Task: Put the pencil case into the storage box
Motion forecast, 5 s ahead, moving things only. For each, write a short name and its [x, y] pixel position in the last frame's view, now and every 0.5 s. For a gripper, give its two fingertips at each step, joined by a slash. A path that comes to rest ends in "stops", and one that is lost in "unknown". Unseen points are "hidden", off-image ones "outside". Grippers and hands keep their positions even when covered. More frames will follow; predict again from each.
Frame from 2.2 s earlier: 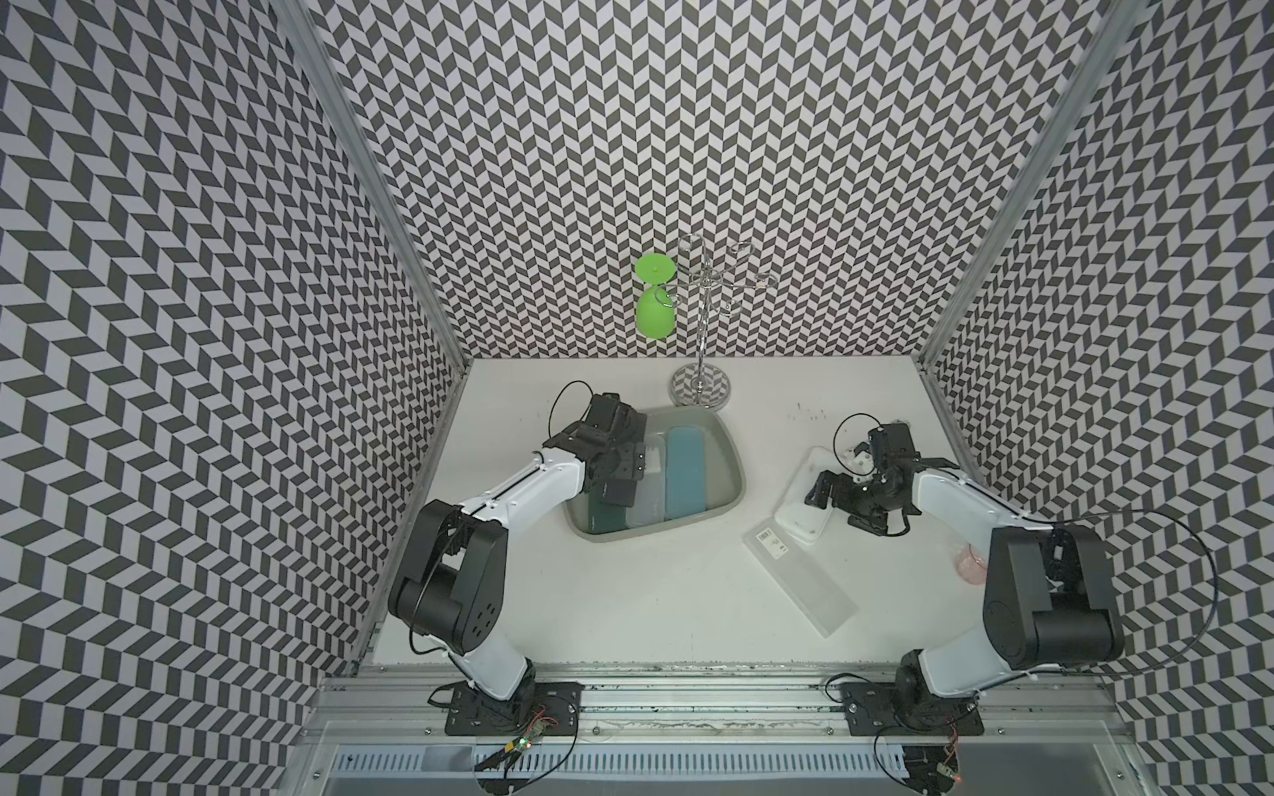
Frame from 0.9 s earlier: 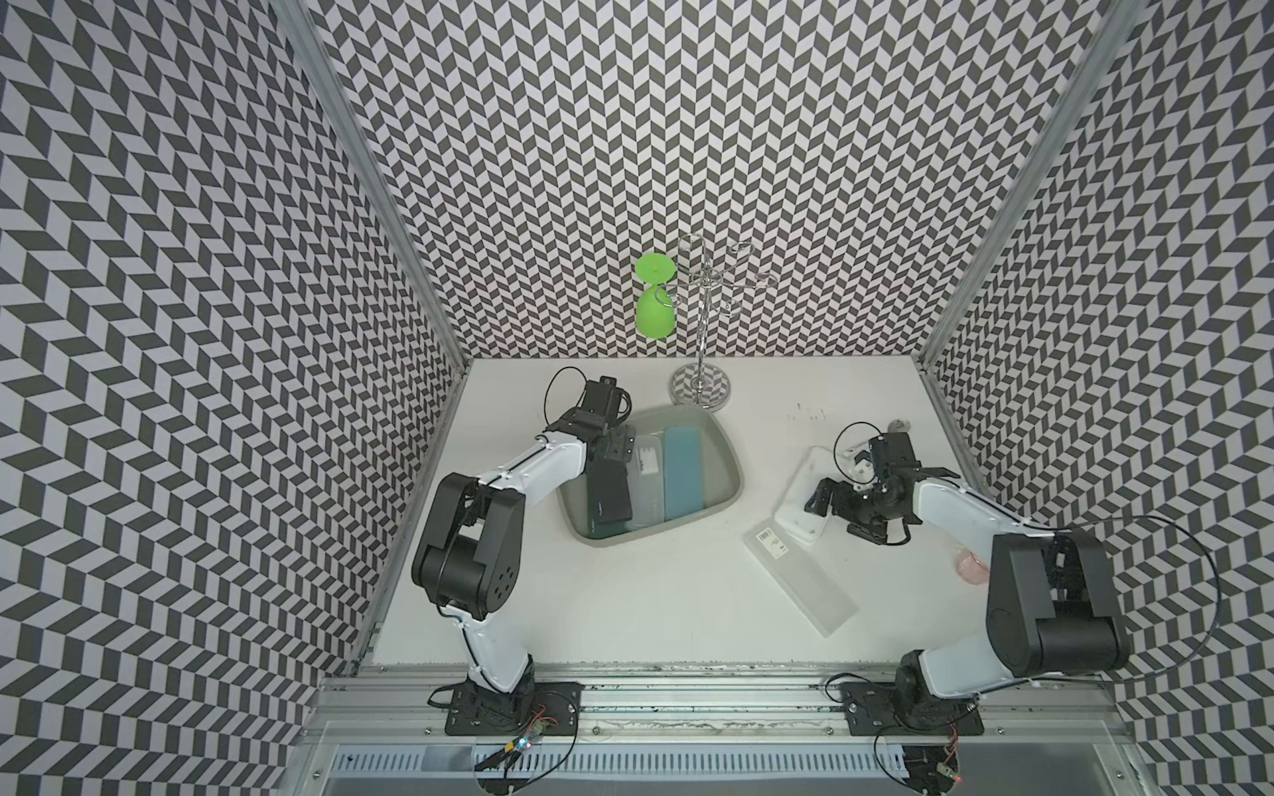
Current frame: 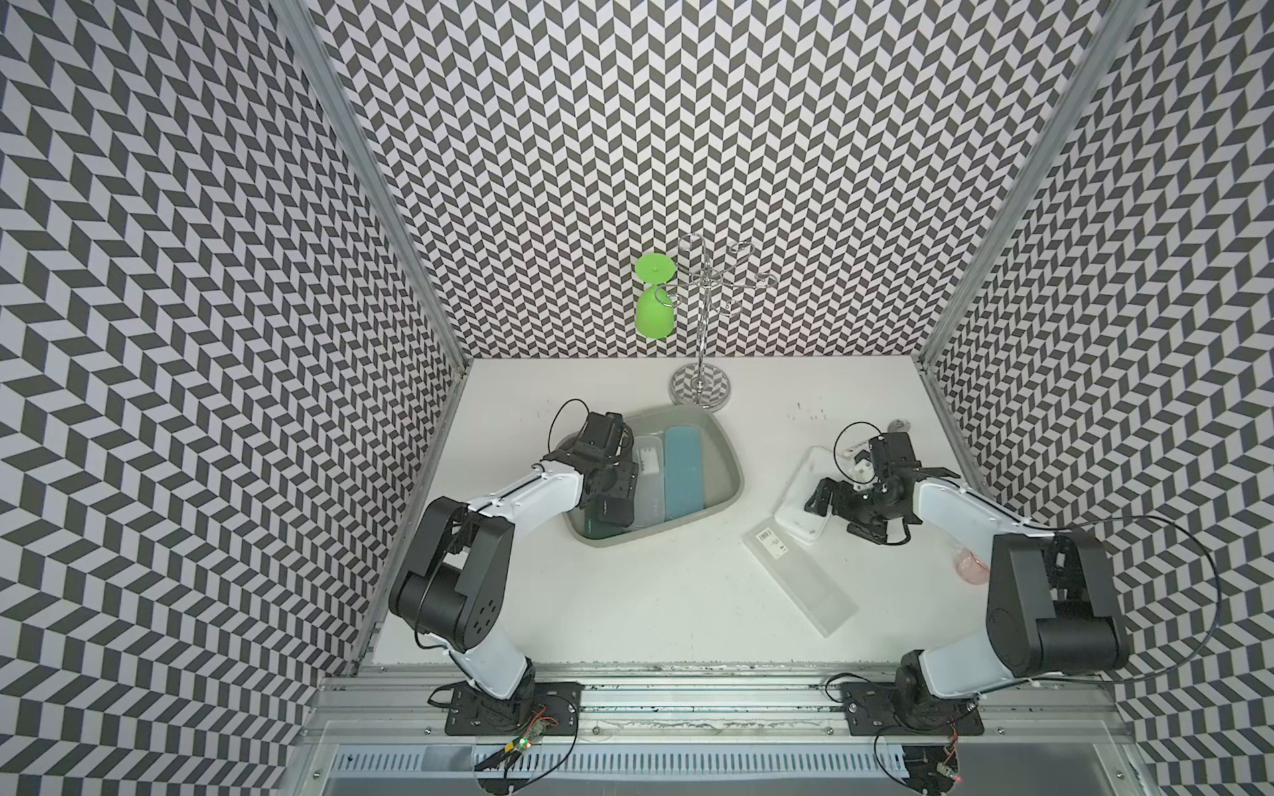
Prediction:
robot's left gripper: [596, 474]/[630, 480] [588, 488]/[621, 493] [583, 459]/[628, 464] [649, 463]/[674, 468] [633, 480]/[659, 484] [613, 476]/[643, 481] [616, 419]/[664, 425] [620, 420]/[668, 419] [603, 441]/[650, 442] [593, 445]/[640, 448] [588, 444]/[634, 448]
robot's right gripper: [806, 507]/[847, 529] [806, 510]/[846, 530] [806, 507]/[847, 527] [806, 513]/[847, 532] [806, 513]/[847, 532] [805, 511]/[846, 531] [808, 505]/[850, 524] [783, 517]/[828, 520] [758, 551]/[803, 543] [763, 568]/[800, 559] [766, 550]/[801, 544]

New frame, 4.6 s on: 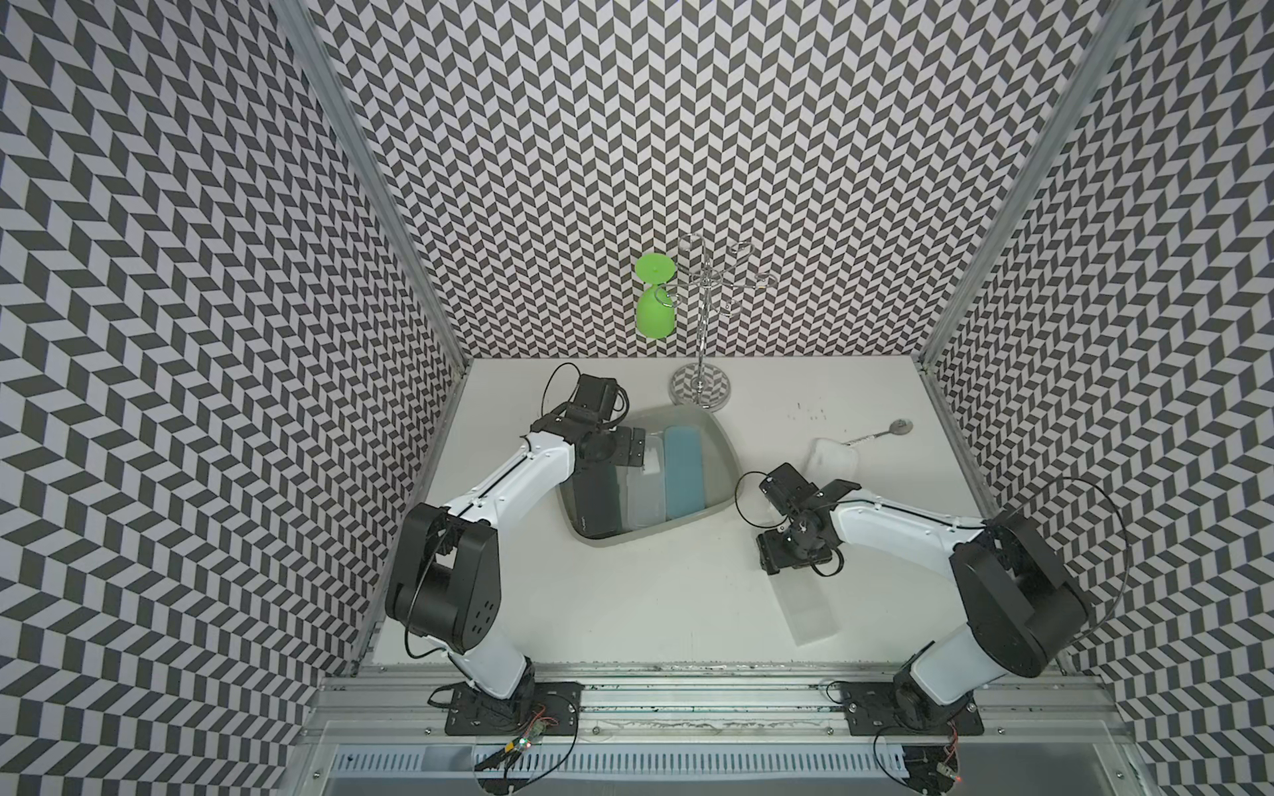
frosted translucent pencil case: [796, 583] [792, 547] [711, 456] [668, 458] [641, 480] stops
white pencil case: [824, 484] [830, 484] [830, 484] [830, 484] [830, 484] [830, 484] [830, 484] [831, 484] [832, 483] [818, 474] [749, 444]
robot's left gripper: [592, 444]/[639, 448] [586, 444]/[633, 448] [554, 442]/[601, 438] [535, 445]/[583, 439] [536, 451]/[584, 445] stops
robot's right gripper: [764, 566]/[798, 559] [759, 526]/[795, 521] [688, 431]/[721, 432] [645, 435]/[675, 442] [625, 455]/[665, 464] [747, 387]/[793, 400] [845, 448]/[894, 464] [804, 466]/[851, 479] [808, 485]/[855, 496] [804, 481]/[847, 491] [771, 414]/[813, 423]

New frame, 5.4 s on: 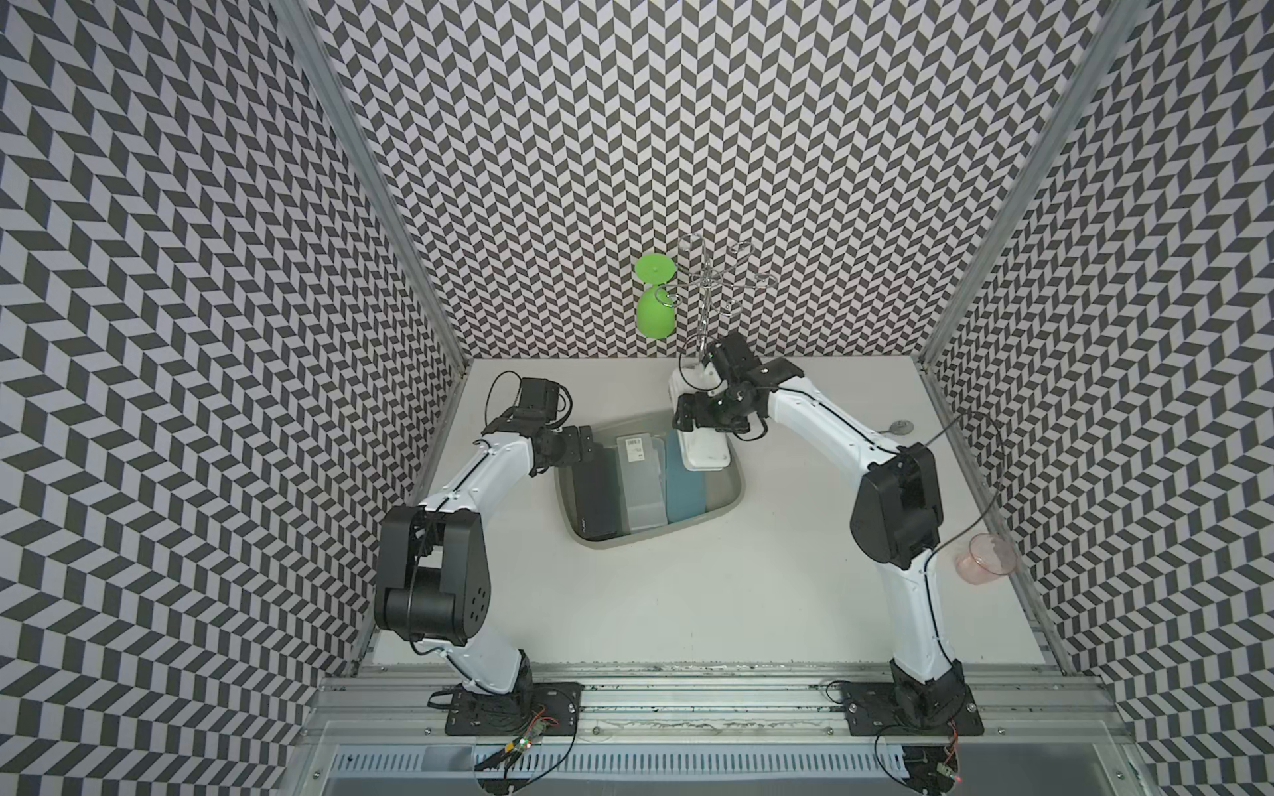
white pencil case: [699, 422] [685, 453] [677, 466] stops
robot's left gripper: [541, 456]/[588, 448] [539, 458]/[586, 450] [539, 458]/[586, 450] [539, 458]/[586, 451] [509, 417]/[558, 403] [493, 436]/[540, 419] [483, 416]/[530, 400] [404, 350]/[467, 329] [493, 391]/[542, 373] [617, 391]/[660, 389] [590, 401]/[635, 403]
robot's right gripper: [678, 421]/[717, 424] [667, 454]/[707, 455] [658, 460]/[700, 461] [661, 457]/[704, 458] [748, 393]/[791, 404] [810, 446]/[856, 455] [825, 406]/[873, 415] [813, 347]/[859, 351] [868, 371]/[924, 384] [961, 407]/[1017, 440] [913, 422]/[962, 446]

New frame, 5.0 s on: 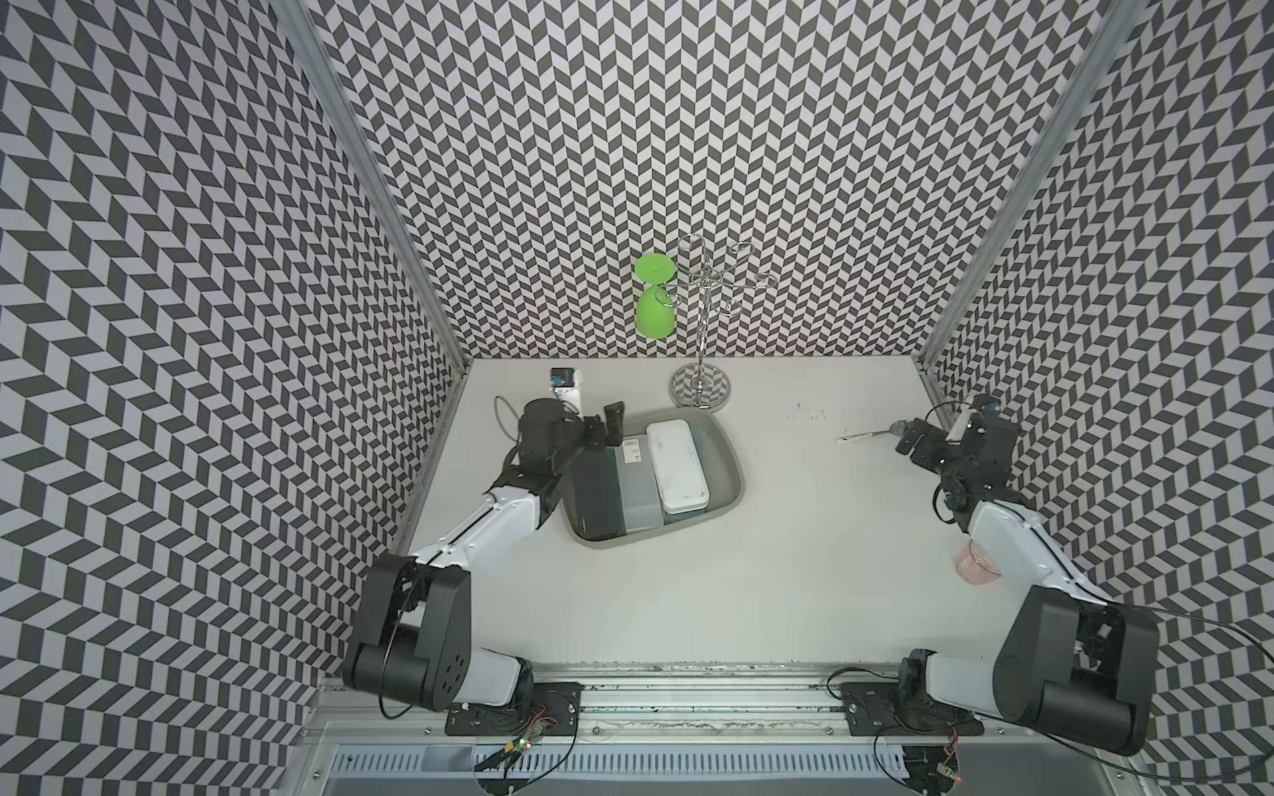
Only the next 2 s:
robot's left gripper: [577, 405]/[622, 405] [522, 459]/[568, 458] stops
robot's right gripper: [907, 426]/[955, 448] [857, 452]/[904, 463] stops

